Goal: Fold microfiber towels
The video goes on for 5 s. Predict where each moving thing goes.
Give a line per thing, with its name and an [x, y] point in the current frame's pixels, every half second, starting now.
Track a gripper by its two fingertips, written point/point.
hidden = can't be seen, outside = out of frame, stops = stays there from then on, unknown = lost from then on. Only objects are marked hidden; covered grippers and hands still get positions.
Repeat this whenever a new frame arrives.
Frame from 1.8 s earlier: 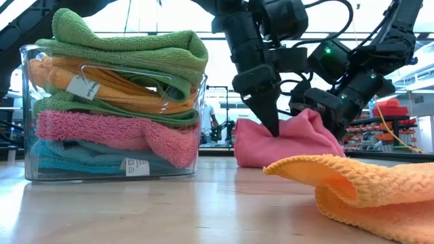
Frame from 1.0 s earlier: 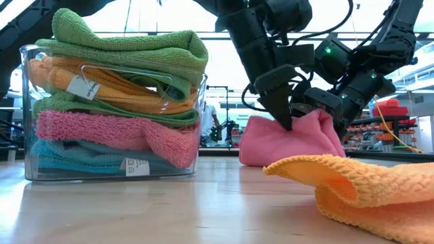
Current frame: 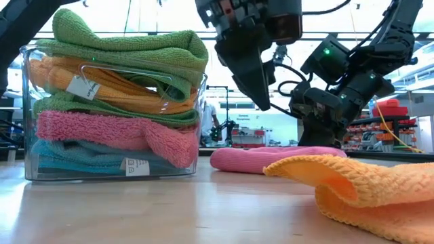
pink microfiber towel: [277, 160] [277, 160] [277, 160] [280, 157] [285, 148] [292, 138] [296, 138] [296, 138] [296, 141] [295, 145] [293, 146]
robot's left gripper: [265, 109]/[262, 99] [292, 133]/[280, 133] [265, 164]/[256, 175] [263, 172]/[259, 176] [268, 143]/[267, 143] [282, 125]/[282, 125] [291, 124]/[291, 124] [295, 128]/[296, 129] [290, 131]/[293, 136] [288, 137]/[290, 141] [282, 138]/[284, 142]
robot's right gripper: [295, 164]/[296, 166] [294, 164]/[295, 166] [293, 163]/[294, 165] [293, 163]/[294, 165] [297, 165]/[298, 167] [300, 166]/[301, 168] [300, 166]/[300, 168] [300, 166]/[301, 168] [303, 160]/[304, 161] [309, 124]/[309, 126] [305, 116]/[305, 118]

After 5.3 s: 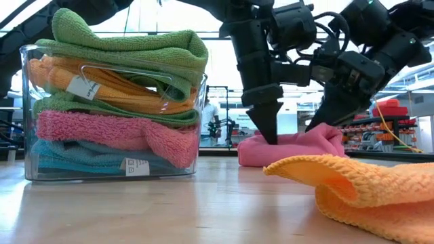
robot's left gripper: [276, 140]/[277, 144] [274, 108]/[274, 108] [282, 118]/[283, 115] [271, 127]/[270, 126] [270, 119]/[268, 117] [276, 125]/[272, 123] [291, 140]/[285, 148] [284, 152]/[282, 160] [272, 132]/[273, 130] [262, 147]/[261, 147] [279, 148]/[276, 155]
robot's right gripper: [310, 136]/[309, 137] [315, 124]/[315, 126] [331, 104]/[331, 106] [358, 110]/[357, 112] [358, 122]/[359, 124] [337, 108]/[338, 110] [336, 106]/[337, 108] [334, 110]/[337, 117] [322, 116]/[339, 141] [303, 137]/[324, 163] [312, 134]/[331, 157]

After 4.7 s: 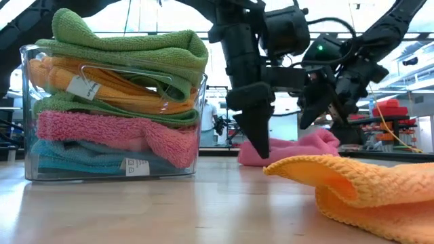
pink microfiber towel: [290, 150] [298, 149] [298, 149] [298, 149] [298, 149] [300, 149] [300, 142] [289, 140] [277, 137] [278, 123] [280, 110]
robot's left gripper: [265, 155]/[265, 158] [277, 148]/[271, 157] [289, 128]/[286, 147] [289, 140]/[284, 161] [288, 146]/[283, 169] [289, 158]/[286, 169] [291, 150]/[290, 151] [278, 143]/[277, 144] [266, 140]/[266, 140] [269, 116]/[269, 115] [268, 105]/[268, 104]
robot's right gripper: [302, 129]/[319, 155] [311, 133]/[329, 155] [308, 133]/[326, 155] [308, 132]/[327, 155] [308, 126]/[326, 149] [313, 112]/[330, 134] [324, 105]/[338, 130] [327, 89]/[331, 115] [328, 95]/[320, 108] [317, 64]/[310, 81] [302, 45]/[293, 63]

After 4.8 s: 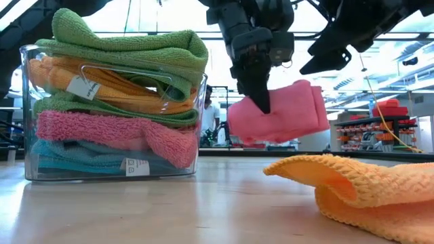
pink microfiber towel: [279, 114] [281, 103] [284, 93] [287, 81] [289, 73] [290, 76] [295, 81] [300, 82] [299, 83] [296, 82] [262, 80]
robot's left gripper: [268, 113]/[268, 112] [272, 96]/[273, 94] [275, 85]/[276, 83] [281, 78]/[281, 77] [283, 62]/[283, 60] [285, 66]/[285, 62] [276, 78]/[280, 68] [291, 76]/[306, 49] [304, 99]/[320, 80] [304, 97]/[309, 91] [275, 99]/[277, 95]
robot's right gripper: [310, 56]/[302, 74] [298, 42]/[286, 58] [307, 83]/[300, 91] [303, 77]/[294, 84] [300, 73]/[291, 79] [306, 78]/[303, 80] [317, 79]/[316, 79] [320, 79]/[320, 79] [319, 78]/[319, 79] [318, 76]/[317, 77] [324, 62]/[317, 73]

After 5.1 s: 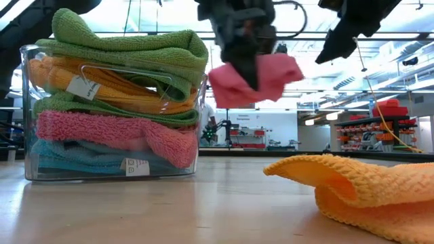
robot's left gripper: [260, 93]/[262, 89] [210, 55]/[210, 51] [137, 84]/[137, 80] [122, 114]/[123, 111] [112, 125]/[114, 120] [128, 121]/[135, 106] [130, 104]/[133, 94] [127, 106]/[125, 100] [135, 97]/[133, 93] [159, 75]/[159, 70] [156, 76]/[155, 71]
robot's right gripper: [325, 52]/[318, 65] [323, 54]/[318, 65] [315, 53]/[312, 64] [313, 53]/[312, 64] [312, 51]/[311, 63] [312, 51]/[311, 63] [312, 51]/[311, 63] [311, 50]/[310, 62] [315, 51]/[312, 66] [389, 126]/[375, 136] outside/[420, 163]

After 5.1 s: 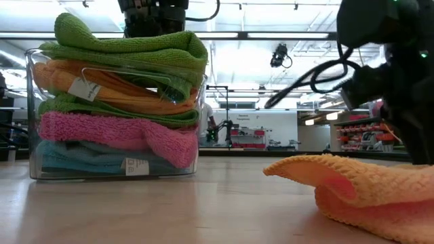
orange microfiber towel: [373, 193] [364, 182] [353, 168] [332, 141] [308, 113] [310, 82] [313, 66] [309, 60] [304, 55] [298, 60] [291, 103]
robot's left gripper: [156, 76]/[155, 71] [154, 76]/[153, 72] [182, 56]/[182, 51] [245, 62]/[250, 45] [273, 63]/[279, 46] [271, 52]/[279, 40] [265, 41]/[268, 30] [261, 48]/[264, 37] [250, 57]/[251, 52] [238, 45]/[238, 44] [237, 49]/[237, 49]
robot's right gripper: outside/[423, 167] [415, 171]/[415, 170] [355, 101]/[355, 101] [326, 68]/[326, 68] [306, 22]/[305, 22] outside outside outside outside outside [332, 84]/[332, 84]

